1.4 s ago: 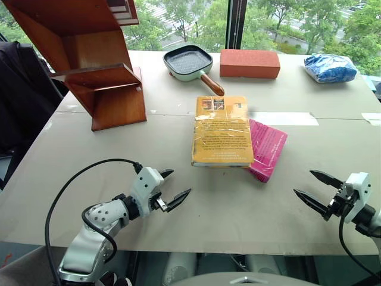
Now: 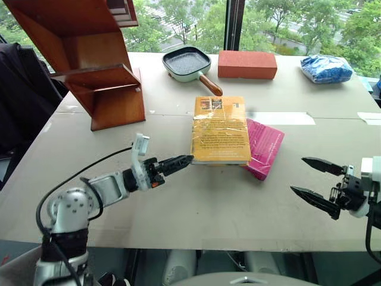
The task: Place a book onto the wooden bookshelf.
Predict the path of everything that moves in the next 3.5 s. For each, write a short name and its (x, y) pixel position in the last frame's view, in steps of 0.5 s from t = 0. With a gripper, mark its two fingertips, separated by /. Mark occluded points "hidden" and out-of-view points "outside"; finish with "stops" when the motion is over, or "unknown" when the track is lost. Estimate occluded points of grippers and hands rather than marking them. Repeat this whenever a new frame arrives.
yellow book: (221, 130) (223, 126) (225, 120) (212, 32) (144, 17) (102, 48) (93, 55) (95, 55)
left gripper: (187, 157)/(193, 157) (196, 149)/(201, 148) (205, 153)/(210, 150) (166, 56)/(173, 64) (98, 20)/(100, 36) (64, 49)/(66, 63) (55, 53)/(60, 73) (53, 43)/(77, 78)
right gripper: (301, 159)/(290, 187) (306, 154)/(293, 183) (309, 151)/(296, 181) (292, 111)/(280, 140) (272, 83)/(261, 108) (268, 78)/(257, 102) stops

